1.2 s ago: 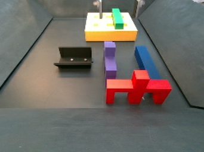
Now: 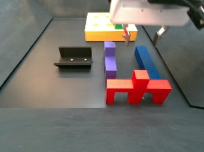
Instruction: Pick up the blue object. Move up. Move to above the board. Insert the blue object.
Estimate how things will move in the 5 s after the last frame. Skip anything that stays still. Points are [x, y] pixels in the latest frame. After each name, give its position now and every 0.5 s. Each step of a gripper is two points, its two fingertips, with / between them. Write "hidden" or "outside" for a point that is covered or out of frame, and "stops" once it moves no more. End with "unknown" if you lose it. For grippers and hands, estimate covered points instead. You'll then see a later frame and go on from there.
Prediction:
blue rectangular bar: [147, 66] [147, 66] [147, 66] [147, 66] [149, 66] [151, 66] [151, 66] [153, 65] [156, 55] hidden hidden
gripper: [126, 44]/[152, 45] [128, 54]/[152, 55] [134, 59]/[158, 59] [136, 63]/[160, 63] [141, 65]/[155, 65] [144, 65]/[154, 65] [144, 65]/[154, 65] [145, 64]/[155, 64] [148, 52]/[159, 52] [163, 9]/[177, 9] outside

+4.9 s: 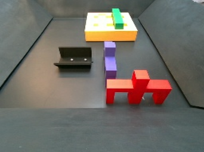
blue rectangular bar: hidden hidden hidden hidden hidden hidden [102, 6] [102, 11] [102, 17] [102, 18] [102, 19]
gripper: outside outside outside outside outside outside [96, 5]/[104, 5] [99, 15]/[106, 15] [98, 16]/[105, 16] [98, 16]/[105, 17] [98, 17]/[105, 18]

